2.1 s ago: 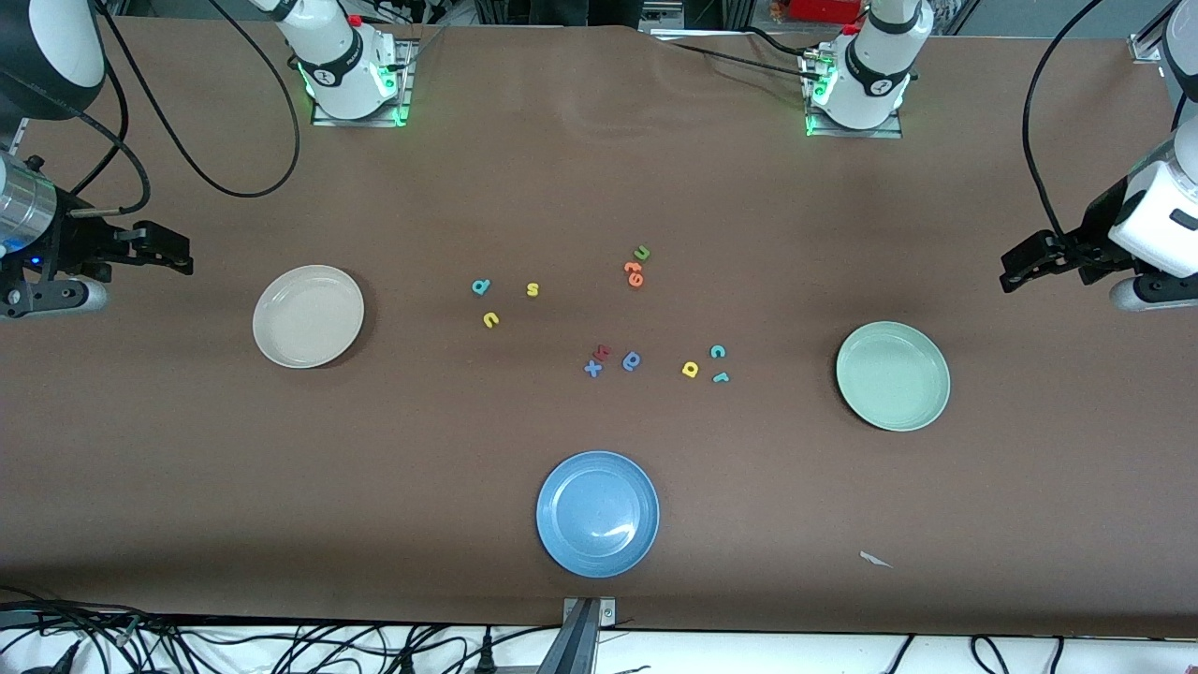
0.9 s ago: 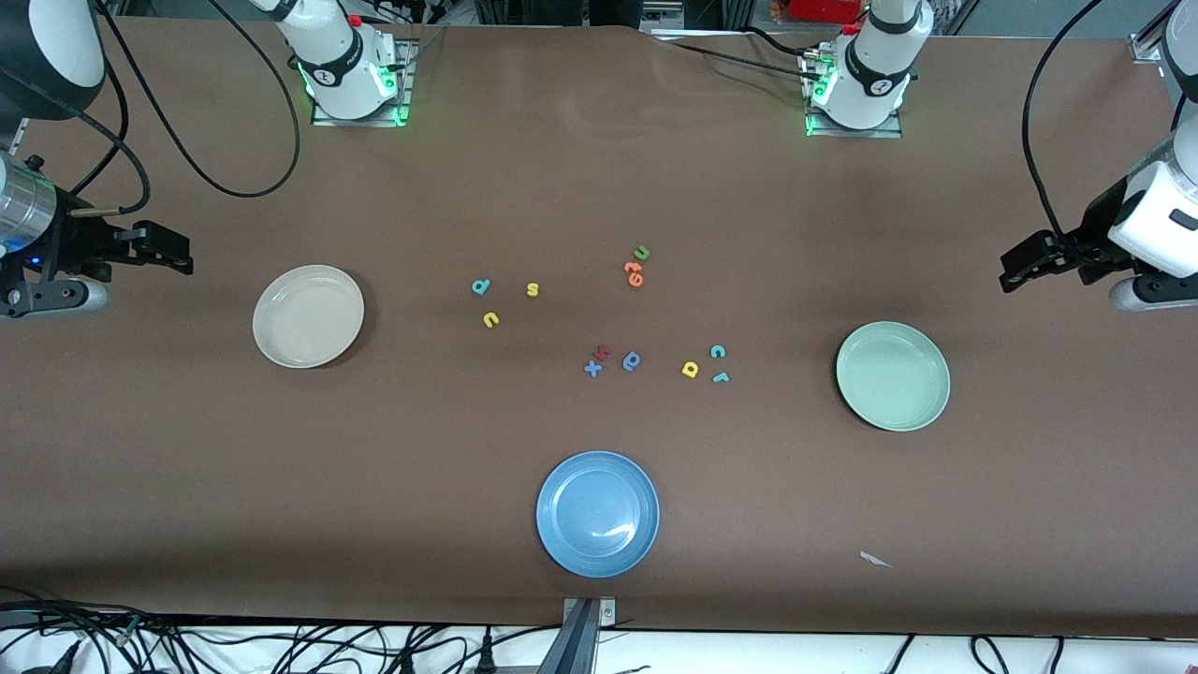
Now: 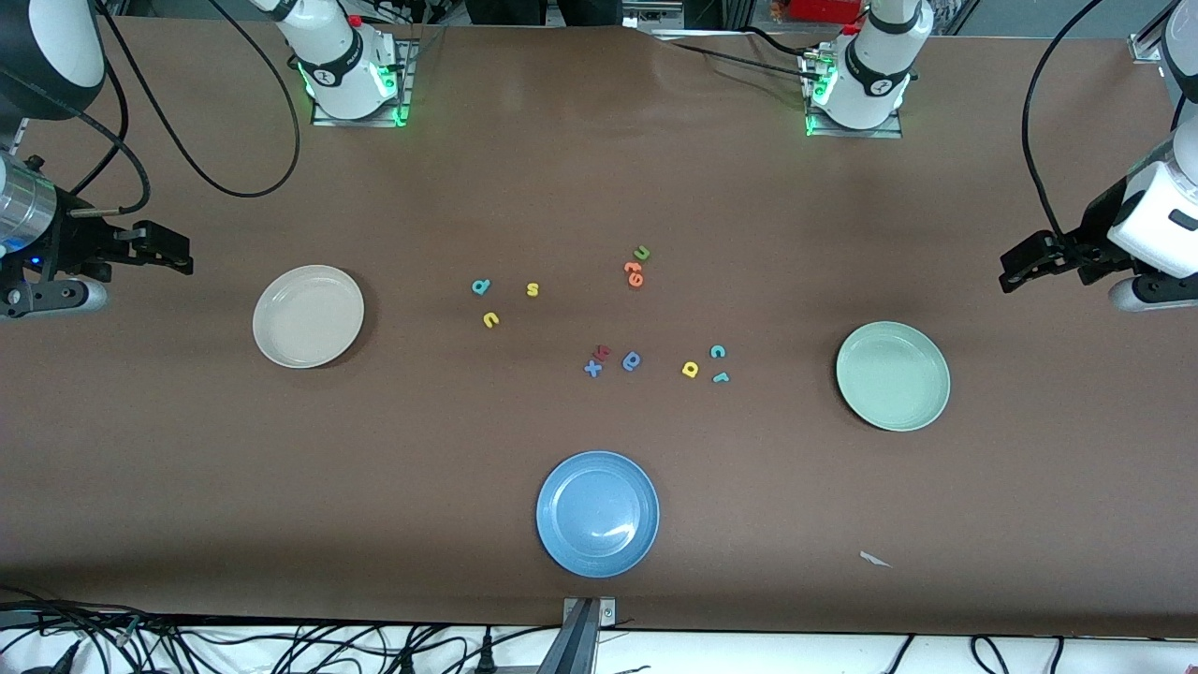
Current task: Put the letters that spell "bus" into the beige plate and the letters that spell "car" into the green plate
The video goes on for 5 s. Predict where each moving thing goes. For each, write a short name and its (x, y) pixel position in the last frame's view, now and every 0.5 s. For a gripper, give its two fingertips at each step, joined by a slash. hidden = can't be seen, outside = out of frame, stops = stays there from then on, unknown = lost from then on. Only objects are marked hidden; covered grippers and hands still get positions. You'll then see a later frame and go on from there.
robot's left gripper: (1006, 285)/(1079, 278) (1005, 285)/(1079, 278) (1005, 285)/(1079, 278) (1005, 285)/(1079, 278) (1005, 285)/(1078, 278) (1004, 285)/(1078, 278) (1002, 286)/(1075, 279) (1001, 287)/(1074, 280) (1001, 287)/(1074, 280) (1001, 285)/(1073, 279) (985, 305)/(1052, 297)

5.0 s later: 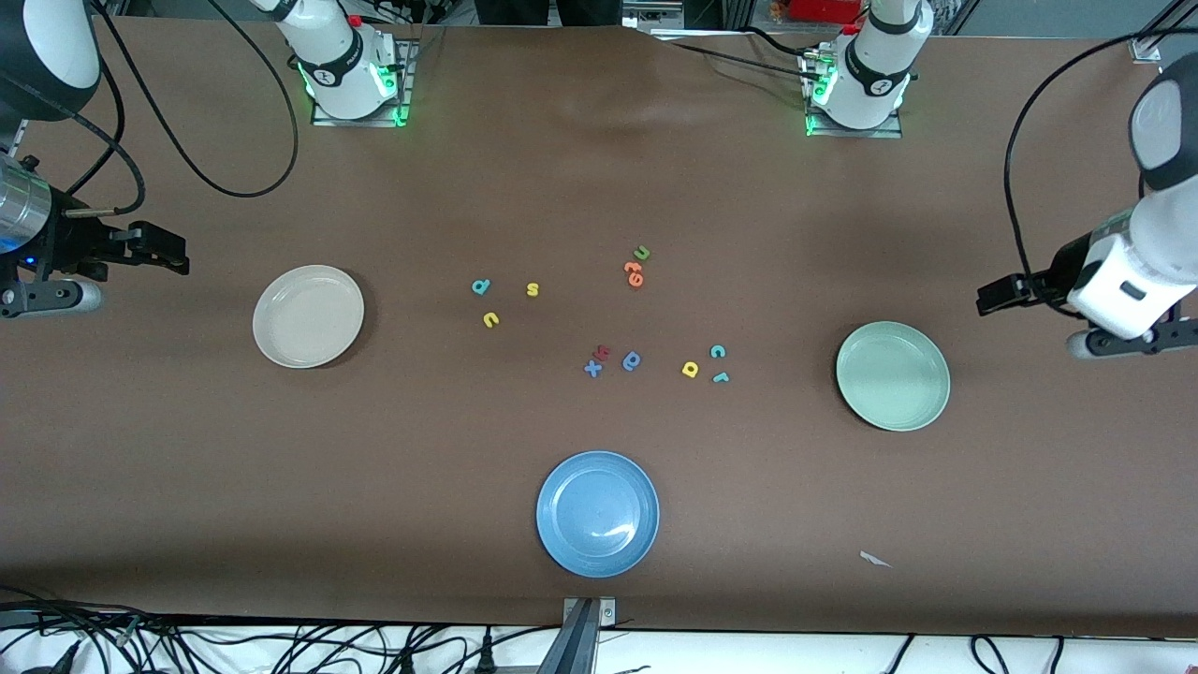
robot's left gripper: (983, 307)/(1050, 299) (894, 366)/(953, 363) (729, 377)/(781, 375) (692, 362)/(741, 360) (697, 353)/(739, 352) (704, 351)/(733, 351) (706, 351)/(730, 351) (709, 350)/(723, 349) (715, 353)/(729, 352) (804, 366)/(819, 368) (900, 370)/(915, 375)
robot's right gripper: (111, 274)/(184, 268) (103, 273)/(177, 268) (127, 277)/(197, 270) (218, 304)/(281, 298) (316, 326)/(372, 324) (384, 312)/(436, 315) (428, 297)/(475, 300) (456, 283)/(502, 283) stops

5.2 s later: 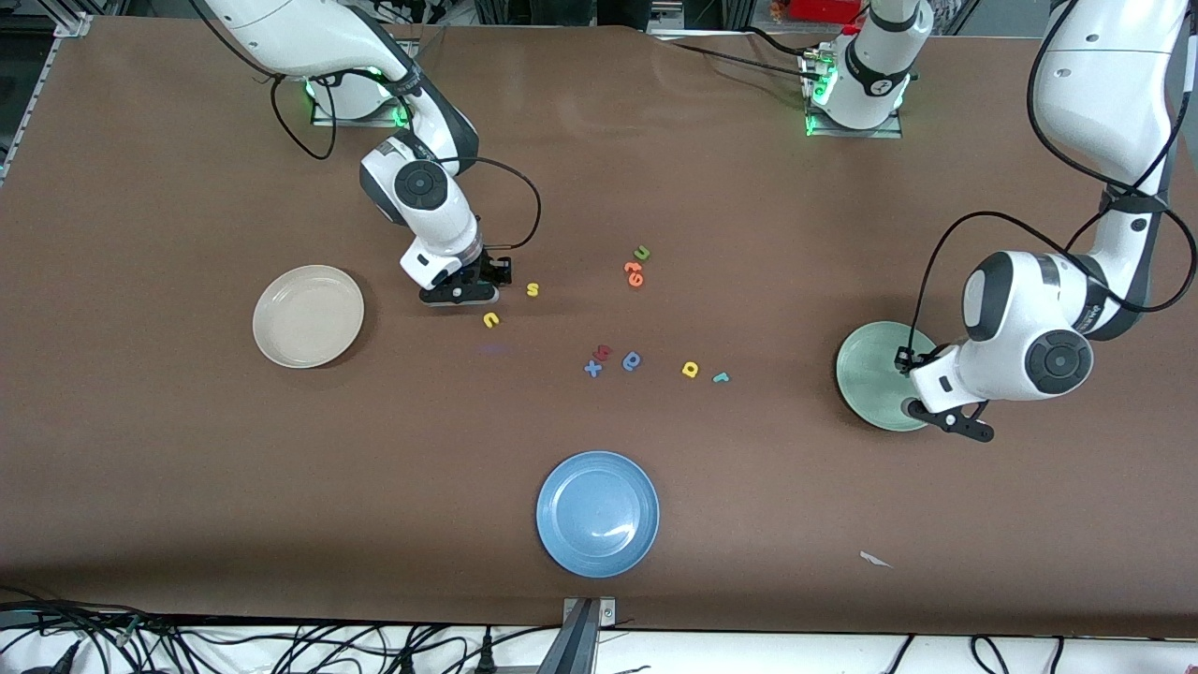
robot's left gripper: (904, 368)/(922, 374) (868, 383)/(918, 395) (735, 384)/(785, 381) (710, 387)/(754, 379) (704, 382)/(741, 374) (706, 379)/(735, 373) (711, 379)/(732, 374) (715, 378)/(731, 374) (716, 378)/(731, 374) (740, 383)/(755, 381) (865, 387)/(881, 389)
robot's right gripper: (469, 290)/(496, 288) (473, 292)/(489, 291) (414, 299)/(432, 297) (329, 312)/(348, 307) (277, 314)/(296, 308) (267, 316)/(305, 303) (293, 313)/(345, 301) (391, 297)/(442, 294) (450, 309)/(498, 306) (466, 320)/(512, 316) (466, 325)/(505, 322)

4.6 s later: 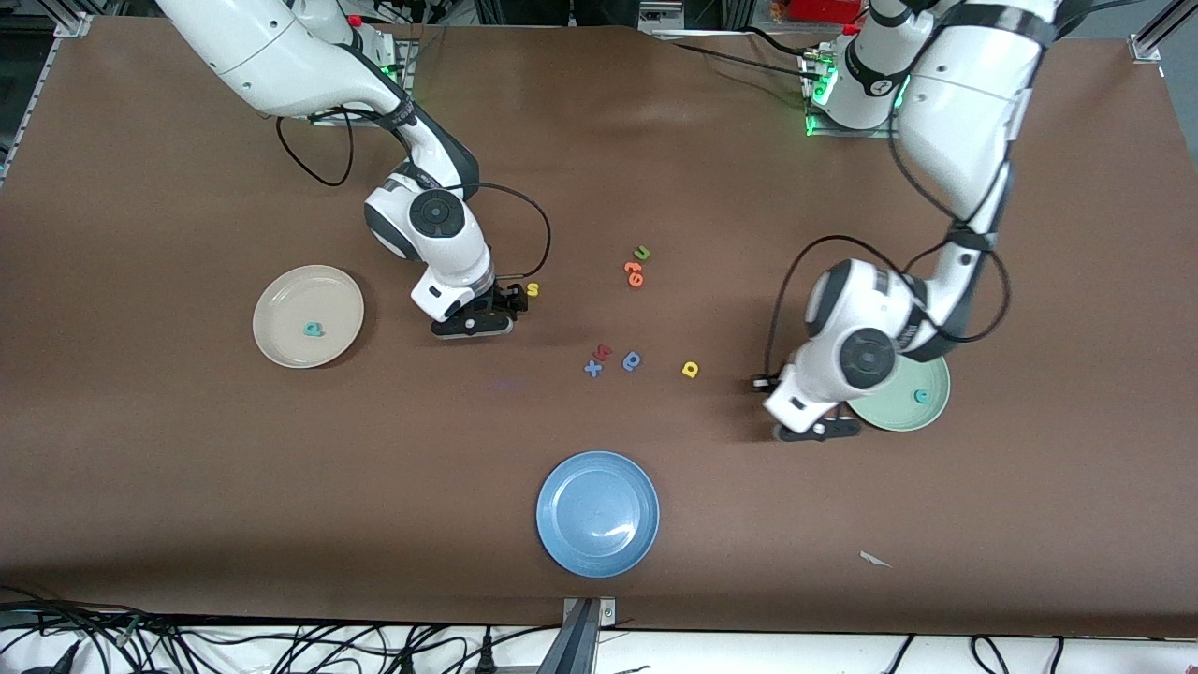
robot's left gripper: (769, 386)/(784, 385) (893, 386)/(910, 389) (853, 385)/(898, 393) (715, 382)/(764, 376) (670, 381)/(716, 370) (670, 377)/(705, 368) (676, 375)/(699, 370) (679, 375)/(697, 370) (680, 374)/(696, 370) (713, 382)/(730, 379) (848, 393)/(866, 396)
robot's right gripper: (466, 321)/(513, 317) (471, 327)/(501, 324) (479, 328)/(492, 327) (445, 336)/(458, 335) (352, 336)/(366, 332) (318, 317)/(341, 312) (315, 316)/(366, 305) (408, 302)/(458, 296) (481, 297)/(528, 296) (503, 294)/(549, 296) (508, 298)/(545, 298)

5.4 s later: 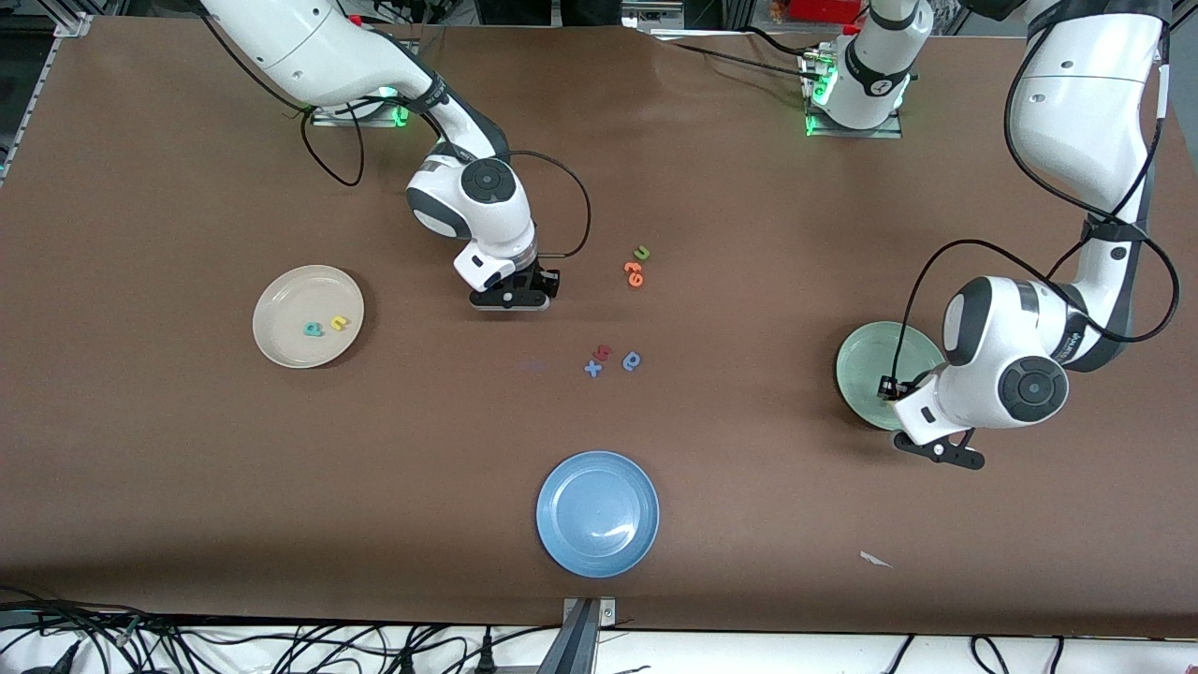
robot's left gripper: (888, 395)/(916, 402) (944, 395)/(1005, 406) (1015, 369)/(1088, 370) (1043, 321)/(1123, 317) (1038, 302)/(1114, 296) (1034, 304)/(1109, 298) (1031, 304)/(1105, 299) stops
robot's right gripper: (519, 302)/(537, 302) (525, 303)/(530, 303) (512, 303)/(539, 303) (505, 294)/(540, 296) (519, 293)/(531, 294) (524, 294)/(526, 294) (510, 280)/(539, 281) (498, 254)/(541, 254) stops

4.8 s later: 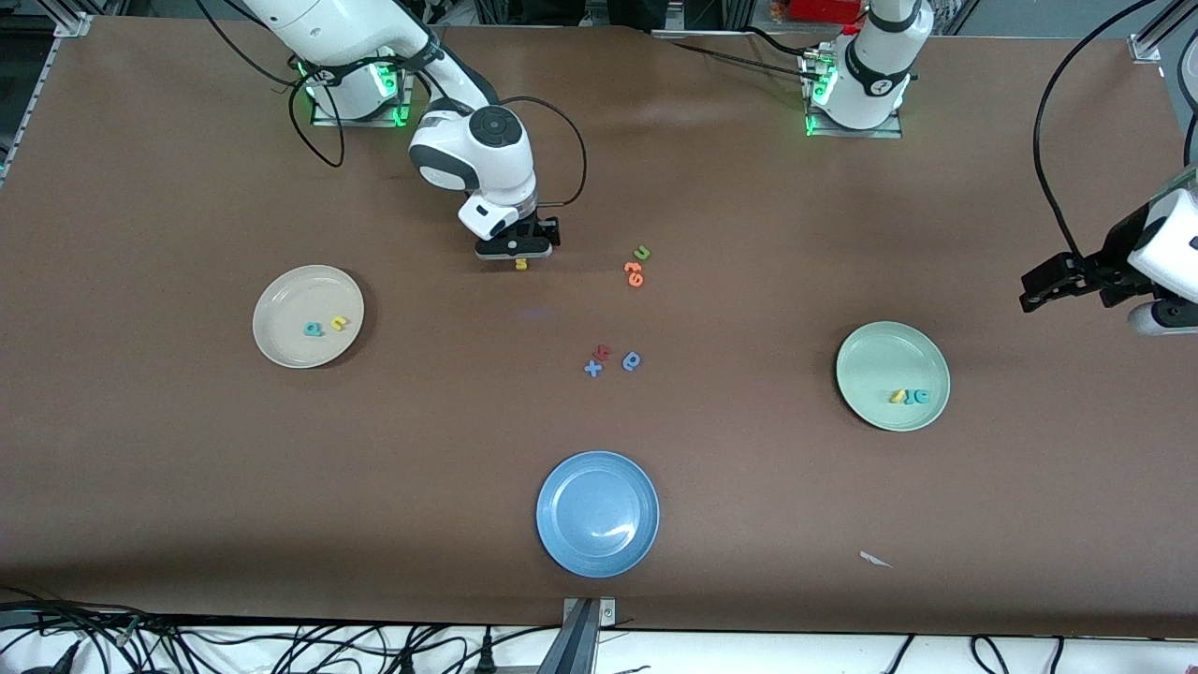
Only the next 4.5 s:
yellow letter s: (520, 264) hidden hidden hidden hidden (520, 264) (520, 264) (519, 266) (499, 277) (446, 296)
robot's right gripper: (505, 256)/(542, 254) (492, 272)/(529, 271) (492, 272)/(529, 271) (493, 271)/(530, 271) (497, 270)/(530, 270) (505, 267)/(534, 266) (514, 267)/(527, 267) (514, 267)/(527, 267) (500, 281)/(514, 280) (438, 299)/(453, 298)

